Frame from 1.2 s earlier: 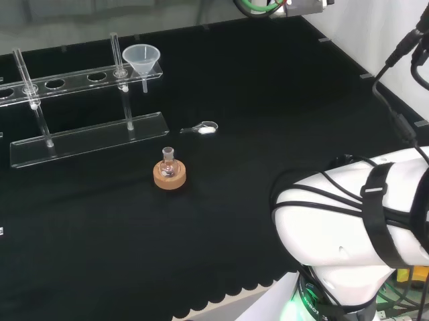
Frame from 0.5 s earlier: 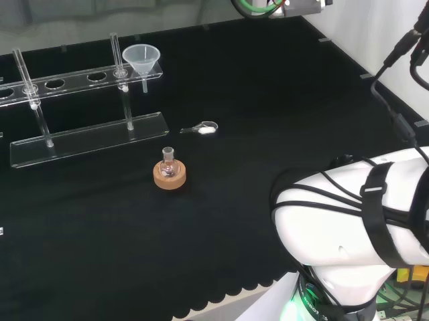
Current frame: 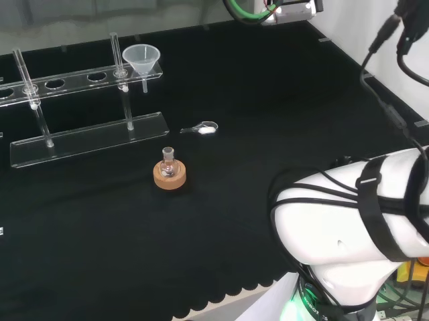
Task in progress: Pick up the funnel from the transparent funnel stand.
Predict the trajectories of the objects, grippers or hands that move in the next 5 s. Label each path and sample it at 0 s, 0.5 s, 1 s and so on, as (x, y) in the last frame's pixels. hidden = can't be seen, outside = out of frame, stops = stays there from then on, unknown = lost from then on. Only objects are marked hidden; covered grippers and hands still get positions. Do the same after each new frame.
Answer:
robot's hand: outside outside outside (148, 13) (136, 15) (121, 36) (119, 45) (121, 46) (122, 48) (124, 49) (125, 50)

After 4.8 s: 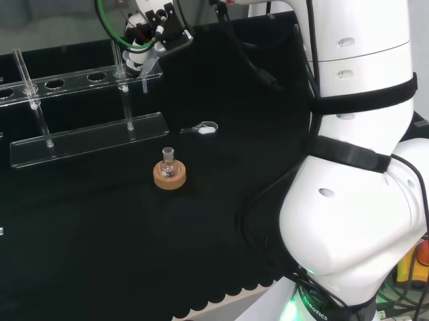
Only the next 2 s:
translucent plastic funnel: (142, 61) (142, 61) (142, 61) (142, 59) (141, 45)
robot's hand: (125, 52) (126, 51) (128, 54) (131, 58) (129, 32)

